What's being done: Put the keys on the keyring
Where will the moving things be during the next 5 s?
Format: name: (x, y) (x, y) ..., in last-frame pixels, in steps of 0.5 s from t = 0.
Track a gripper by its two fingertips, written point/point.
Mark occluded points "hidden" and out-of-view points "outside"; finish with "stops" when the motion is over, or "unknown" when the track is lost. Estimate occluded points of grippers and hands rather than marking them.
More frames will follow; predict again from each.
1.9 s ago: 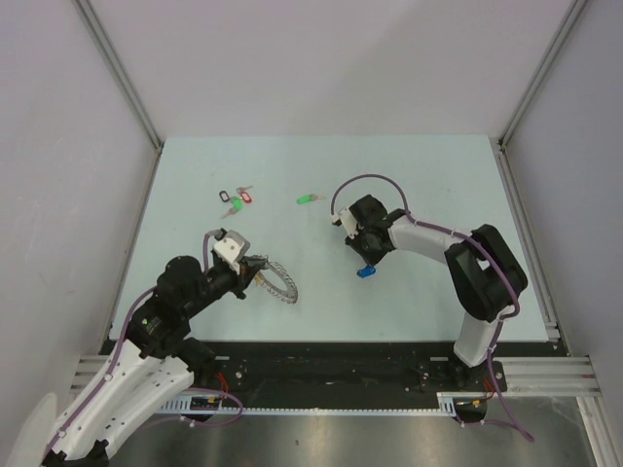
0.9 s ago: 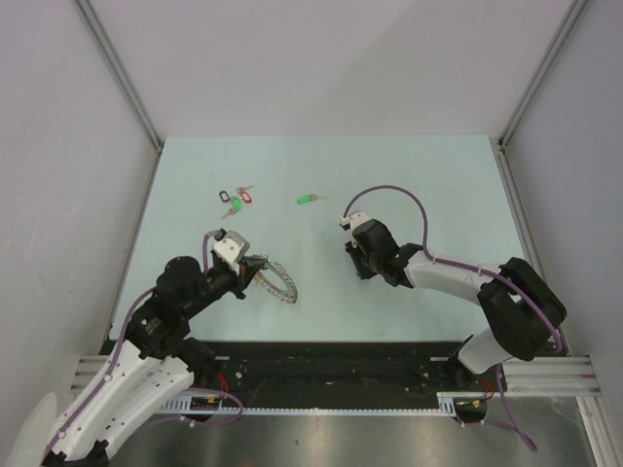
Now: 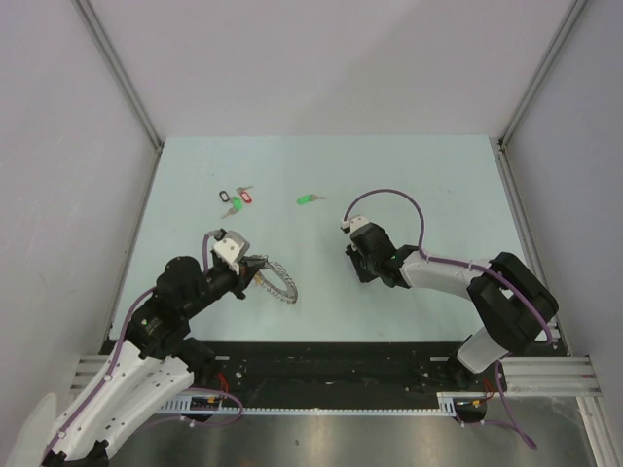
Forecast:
large metal keyring disc with wire loops: (275, 280) (275, 280) (278, 283) (293, 279) (299, 281) (304, 285) (308, 288) (309, 290) stops
key with blue tag: hidden hidden (357, 267) (350, 245) (342, 253) (333, 265) (325, 275) stops
key with yellow tag: (258, 280) (258, 280) (263, 281) (284, 270) (293, 271) (300, 273) (307, 276) (307, 277) stops
robot's left gripper: (264, 261)/(264, 261) (264, 261)/(264, 261) (270, 264)/(270, 264) (287, 260)/(287, 260) (308, 256)/(308, 256) (307, 265)/(307, 265) (308, 271)/(308, 271) stops
robot's right gripper: (358, 271)/(361, 270) (359, 272)/(360, 272) (361, 262)/(361, 262) (351, 240)/(351, 240) (337, 248)/(337, 248) (329, 266)/(329, 266) (325, 271)/(325, 271) stops

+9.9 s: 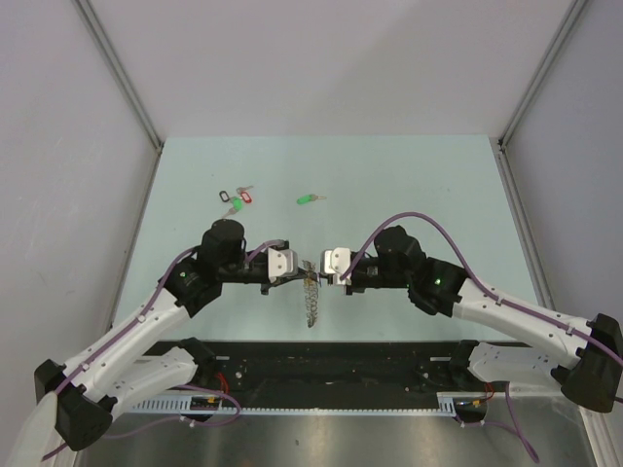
robot's right gripper: (319, 275)/(319, 275) (317, 276)/(317, 276) (314, 276)/(314, 276) (314, 274)/(314, 274) (314, 278)/(315, 268) (321, 269)/(321, 263) (319, 274)/(319, 268) (318, 272)/(318, 270) (318, 272)/(318, 272) stops

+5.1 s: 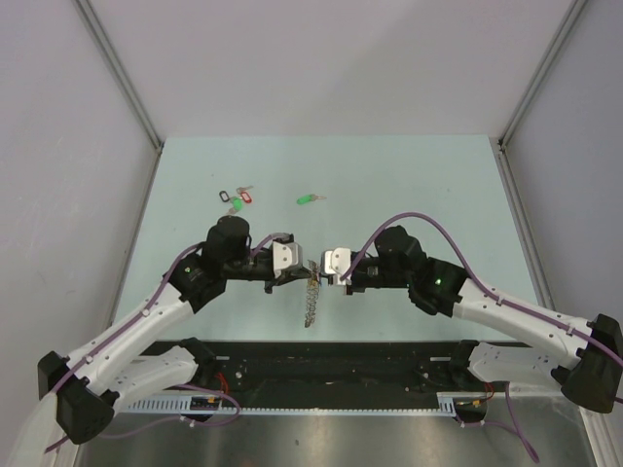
robot's left gripper: (311, 275)/(311, 275) (310, 266)/(310, 266) (312, 265)/(312, 265) (313, 264)/(313, 264) (311, 262)/(312, 268) (310, 261)/(311, 276) (312, 264)/(313, 275) (315, 270)/(315, 272) (313, 267)/(313, 267) (311, 261)/(311, 261) (308, 255)/(310, 267)

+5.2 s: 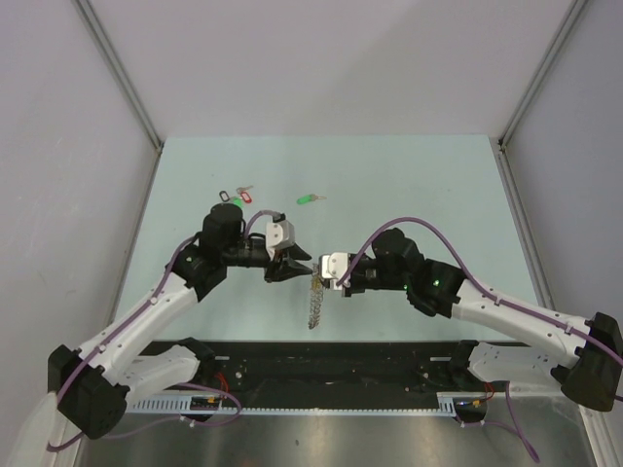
large metal keyring disc with wire loops: (316, 296) (317, 297) (315, 294) (309, 289) (314, 293) (314, 296) (315, 287) (305, 283) (295, 280) (293, 278) (304, 270)
key with blue tag: hidden hidden hidden hidden hidden hidden (343, 297) hidden hidden hidden (320, 279)
key with yellow tag: (316, 283) (318, 285) (317, 284) (311, 277) (309, 280) hidden (347, 304) hidden hidden hidden (314, 261)
robot's left gripper: (311, 259)/(312, 270) (316, 270)/(316, 277) (317, 272)/(317, 272) (312, 263)/(312, 263) (313, 259)/(314, 264) (311, 258)/(312, 270) (308, 252)/(311, 269) (284, 240)/(295, 264) (224, 236)/(257, 258) (212, 238)/(247, 256) (212, 239)/(247, 258)
robot's right gripper: (321, 273)/(321, 273) (319, 276)/(319, 276) (321, 273)/(321, 273) (317, 270)/(317, 270) (319, 273)/(319, 273) (320, 274)/(320, 274) (319, 270)/(319, 270) (314, 251)/(314, 251) (297, 262)/(297, 262) (316, 291)/(316, 291) (333, 273)/(340, 267)

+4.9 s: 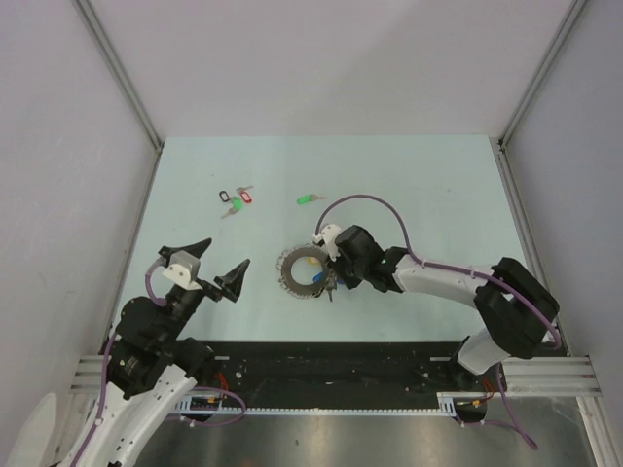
large metal keyring disc with wire loops: (304, 270) (304, 270) (304, 270) (303, 270) (303, 270) (303, 270) (304, 270) (328, 272) (330, 248) (333, 272) (330, 275)
key with blue tag: (320, 279) (320, 279) (320, 279) (319, 279) (318, 279) (318, 279) (320, 276) (355, 270) hidden (337, 259) hidden
key with yellow tag: (314, 261) (314, 261) (314, 261) (314, 261) (313, 261) (313, 261) (314, 263) (343, 275) (317, 228) (338, 276) (328, 277)
robot's left gripper: (212, 239)/(247, 257) (212, 240)/(247, 257) (208, 240)/(244, 257) (208, 240)/(244, 257) (209, 240)/(244, 257) (209, 240)/(244, 257) (218, 241)/(251, 262) (254, 242)/(279, 272) (272, 228)/(293, 260) (301, 223)/(313, 254) (317, 234)/(321, 250)
robot's right gripper: (339, 277)/(342, 274) (323, 275)/(333, 272) (321, 285)/(326, 285) (318, 286)/(323, 286) (316, 285)/(321, 285) (318, 290)/(320, 290) (322, 282)/(322, 282) (331, 241)/(331, 241) (334, 229)/(334, 229) (332, 241)/(332, 241) (331, 246)/(331, 246)

